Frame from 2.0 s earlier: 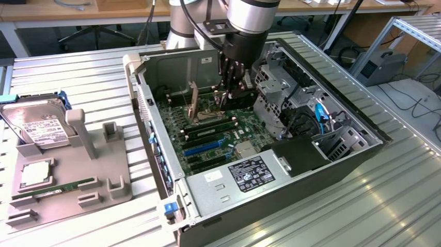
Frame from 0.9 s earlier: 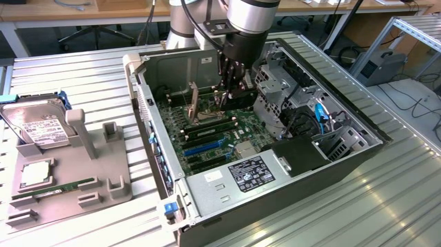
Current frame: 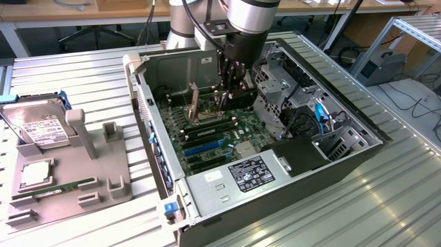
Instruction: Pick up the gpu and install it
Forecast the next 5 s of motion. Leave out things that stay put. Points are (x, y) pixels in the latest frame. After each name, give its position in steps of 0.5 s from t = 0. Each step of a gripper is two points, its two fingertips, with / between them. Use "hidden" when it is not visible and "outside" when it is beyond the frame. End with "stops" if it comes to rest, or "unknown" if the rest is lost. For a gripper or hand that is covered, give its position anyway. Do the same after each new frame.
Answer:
graphics card: (224, 102) (226, 104) (227, 106) (228, 108) (229, 110) (229, 112) (227, 112) stops
gripper: (225, 97)/(228, 102) (226, 99)/(230, 104) (228, 102)/(231, 107) (229, 103)/(232, 109) (229, 104)/(233, 110) (229, 105)/(233, 111) (228, 106)/(232, 111) stops

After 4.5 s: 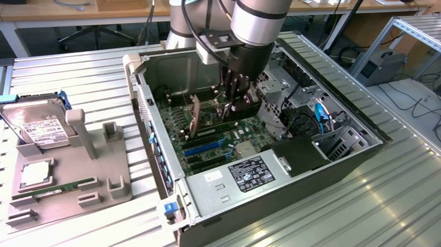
graphics card: (226, 115) (226, 115) (226, 116) (226, 117) (226, 118) (226, 119) (225, 120) (225, 121) stops

